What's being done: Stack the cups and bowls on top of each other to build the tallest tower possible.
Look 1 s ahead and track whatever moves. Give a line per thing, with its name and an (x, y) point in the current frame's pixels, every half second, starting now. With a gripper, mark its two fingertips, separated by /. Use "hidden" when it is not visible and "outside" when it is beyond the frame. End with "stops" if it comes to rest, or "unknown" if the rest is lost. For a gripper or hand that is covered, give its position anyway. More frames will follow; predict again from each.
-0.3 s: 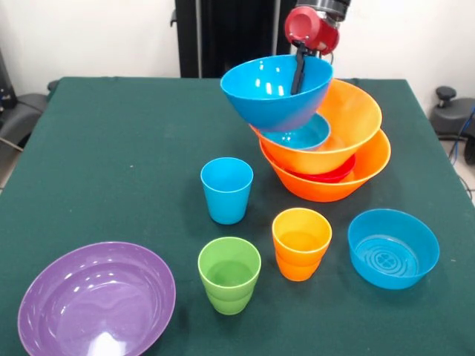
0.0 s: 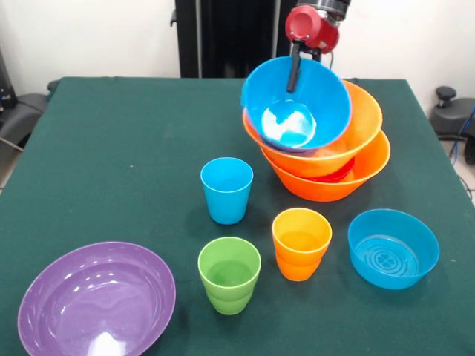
robot gripper: (290, 91)/(312, 86) (304, 87)/(320, 79) (350, 73)/(358, 71)

